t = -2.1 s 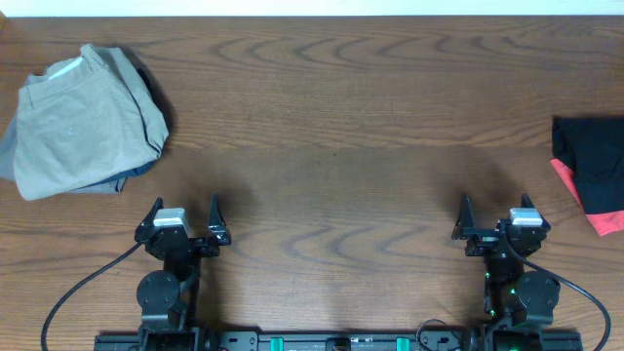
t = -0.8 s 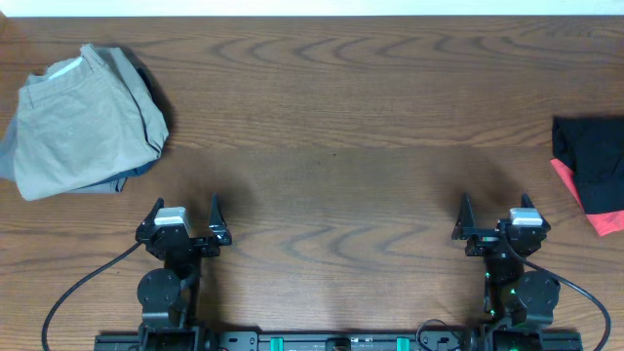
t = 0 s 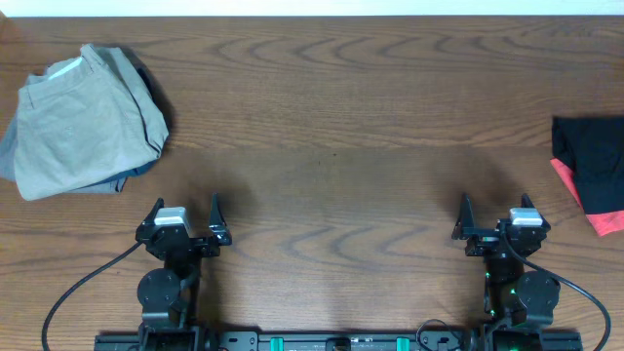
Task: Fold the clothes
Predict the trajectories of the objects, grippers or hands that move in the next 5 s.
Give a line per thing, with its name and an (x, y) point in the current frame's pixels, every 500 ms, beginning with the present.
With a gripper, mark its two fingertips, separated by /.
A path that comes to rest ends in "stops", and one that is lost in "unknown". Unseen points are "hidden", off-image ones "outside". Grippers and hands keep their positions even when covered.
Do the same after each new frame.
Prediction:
khaki shorts: (89, 124) (89, 124) (89, 124) (89, 124) (89, 124) (89, 124) (91, 120) (168, 140) (295, 174) (349, 213) (349, 213)
robot's left gripper: (165, 201)/(215, 197) (165, 201)/(215, 197) (156, 186)/(209, 180) (143, 163)/(198, 153) (61, 81)/(115, 60) (93, 85)/(123, 72) (111, 83)/(112, 82) outside outside (169, 113)/(192, 106) (204, 129)/(240, 125)
robot's right gripper: (464, 194)/(519, 195) (466, 191)/(520, 192) (461, 191)/(513, 192) (460, 179)/(511, 182) (454, 175)/(504, 178) (455, 183)/(501, 186) (457, 183)/(498, 188) (461, 171)/(504, 176) (468, 169)/(518, 176) (461, 177)/(512, 184) (443, 221)/(487, 240)

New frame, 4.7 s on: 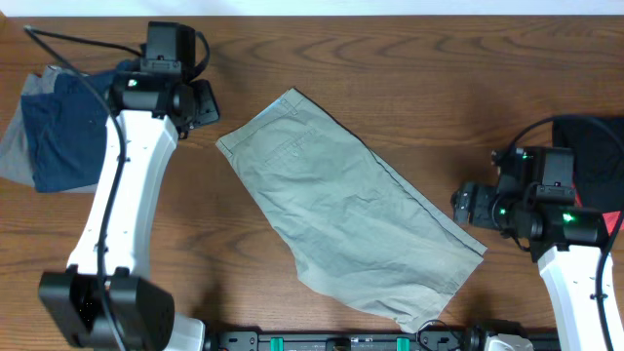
khaki shorts: (349, 213) (349, 213) (349, 213) (370, 185) (380, 173) (380, 173) (380, 164) (381, 151) (375, 154) (351, 154) (350, 155)
robot's left gripper: (171, 118)/(204, 108) (216, 139)/(249, 137) (228, 156)/(253, 154) (245, 164)/(262, 160) (229, 141)/(267, 134) (227, 142)/(265, 138) (242, 164)/(272, 159) (254, 175)/(281, 167) (266, 180)/(267, 179) (249, 139)/(250, 139) (287, 139)/(288, 139)
robot's right gripper: (453, 197)/(497, 205) (439, 228)/(481, 251) (453, 241)/(466, 250) (473, 158)/(473, 158) (455, 150)/(498, 165) (446, 224)/(458, 229) (456, 210)/(469, 217) (463, 182)/(492, 195) (441, 164)/(445, 166) (363, 189)/(365, 189) (321, 202)/(327, 201)

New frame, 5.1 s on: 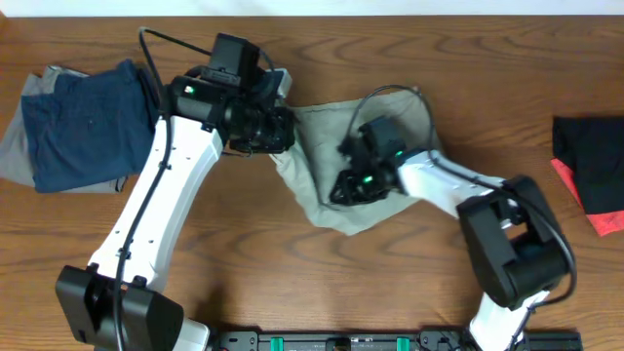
khaki shorts: (354, 156) (371, 153) (385, 153) (384, 152) (384, 152) (383, 152) (385, 160) (399, 176) (400, 175) (400, 175) (401, 170)
robot's left gripper: (292, 140)/(294, 140) (304, 131)/(305, 131) (379, 119)/(381, 120) (384, 127)/(410, 138) (301, 136)/(330, 136) (285, 140)/(316, 139) (285, 141)/(316, 140) (284, 142)/(316, 141) (282, 145)/(316, 144) (301, 106)/(338, 112) (325, 141)/(358, 152)
robot's right gripper: (338, 196)/(346, 196) (446, 165)/(455, 166) (440, 182)/(441, 182) (450, 198)/(462, 200) (432, 154)/(457, 164) (427, 136)/(453, 147) (415, 130)/(415, 130) (449, 193)/(455, 195) (453, 170)/(467, 175) (492, 186)/(510, 198) (428, 209)/(445, 217)

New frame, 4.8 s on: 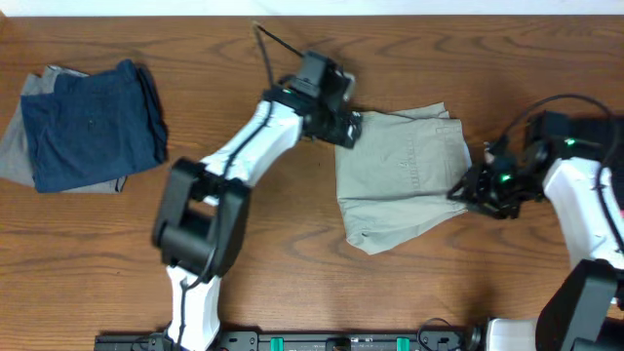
khaki shorts: (400, 175) (404, 162) (407, 154) (407, 154) (427, 148) (477, 134) (528, 120) (552, 136) (530, 137) (480, 125) (425, 112)
robot's left gripper: (327, 126)/(361, 137) (318, 158)/(350, 167) (317, 175)/(347, 180) (296, 147)/(328, 149) (297, 148)/(328, 150) (295, 152)/(327, 154) stops
robot's right gripper: (446, 196)/(462, 205) (436, 203)/(452, 209) (442, 161)/(473, 172) (460, 172)/(494, 193) (433, 153)/(461, 166) (432, 155)/(432, 155) (555, 99)/(555, 100) outside (555, 113)/(556, 114) (480, 91)/(480, 91) (416, 85)/(416, 85)

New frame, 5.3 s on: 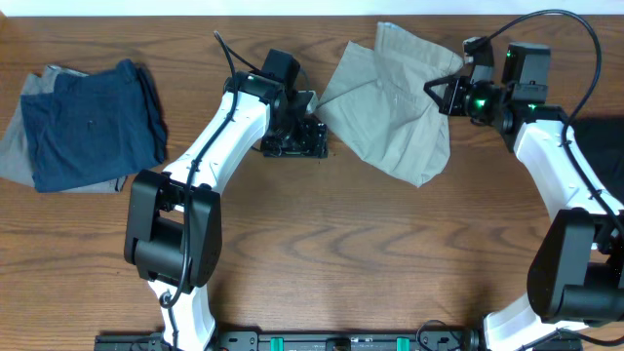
khaki shorts: (392, 103) (396, 105) (377, 117) (351, 144) (331, 165) (331, 165) (331, 165) (324, 155) (287, 119) (283, 134) (302, 110)
robot's left gripper: (295, 151)/(327, 153) (308, 127)/(339, 131) (299, 121)/(326, 124) (241, 102)/(269, 99) (260, 111)/(291, 110) (269, 124)/(304, 124) (296, 137)/(323, 140) (307, 127)/(308, 127) (275, 108)/(276, 108) (271, 124)/(272, 124) (324, 7)/(325, 8)
robot's right gripper: (427, 89)/(427, 89) (436, 96)/(437, 96) (381, 104)/(382, 104) (354, 123)/(355, 123) (384, 145)/(399, 145) (389, 148)/(403, 149) (389, 153)/(403, 154) (406, 148)/(421, 151) (408, 150)/(423, 153) (408, 153)/(424, 156) (443, 145)/(459, 150)

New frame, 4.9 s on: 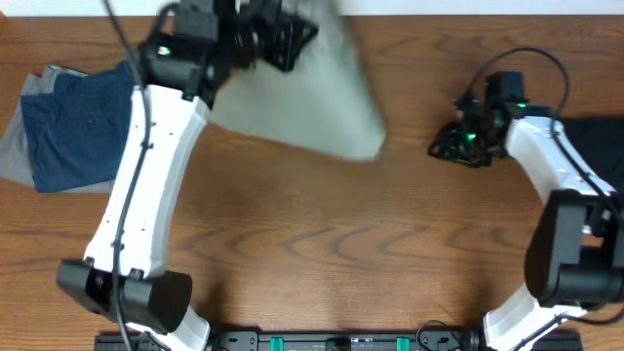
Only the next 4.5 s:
khaki shorts: (300, 93) (310, 181) (315, 235) (314, 236) (314, 236) (373, 195) (472, 127) (464, 130) (455, 147) (453, 151)
robot's left gripper: (315, 22)/(316, 23) (326, 142)/(327, 143) (324, 174)/(329, 180) (320, 177)/(326, 184) (311, 175)/(318, 183) (308, 155)/(316, 163) (311, 106)/(329, 114) (321, 117)/(342, 125) (309, 116)/(330, 123) (322, 119)/(348, 127)
robot's right gripper: (431, 150)/(446, 155) (466, 136)/(484, 143) (414, 146)/(436, 149) (367, 143)/(391, 141) (333, 150)/(343, 154) (419, 83)/(419, 83) (567, 131)/(567, 131) (514, 126)/(514, 126) (404, 154)/(409, 150) (461, 126)/(486, 123)

